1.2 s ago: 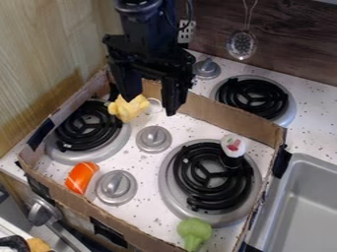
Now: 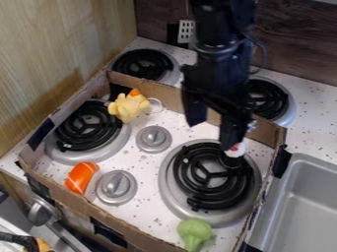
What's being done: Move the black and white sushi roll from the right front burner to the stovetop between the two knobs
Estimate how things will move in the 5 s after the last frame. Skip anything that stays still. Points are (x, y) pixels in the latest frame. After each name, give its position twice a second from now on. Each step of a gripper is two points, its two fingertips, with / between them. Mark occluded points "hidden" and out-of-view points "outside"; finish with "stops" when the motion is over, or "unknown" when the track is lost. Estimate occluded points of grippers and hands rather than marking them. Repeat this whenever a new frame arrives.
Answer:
black and white sushi roll: (232, 151) (232, 151) (232, 151) (232, 149) (232, 148) (227, 136) (189, 95) (145, 97) (130, 113) (139, 137) (148, 155)
black robot gripper: (196, 124)/(227, 148) (220, 130)/(248, 156) (225, 138)/(254, 164) (223, 142)/(250, 164) (221, 146)/(247, 164) (214, 139)/(239, 153) (174, 101)/(201, 114) (133, 103)/(159, 115) (121, 118)/(144, 128) (130, 142)/(153, 152) (136, 159)/(164, 169)

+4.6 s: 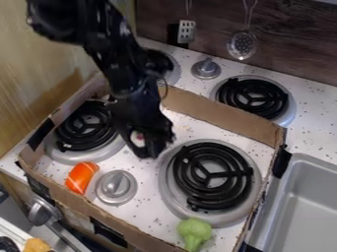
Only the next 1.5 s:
black and white sushi roll: (141, 144) (148, 155) stops
black robot gripper: (132, 148)/(154, 158) (136, 157)/(165, 167) (136, 148)/(169, 160) (135, 141)/(173, 154)

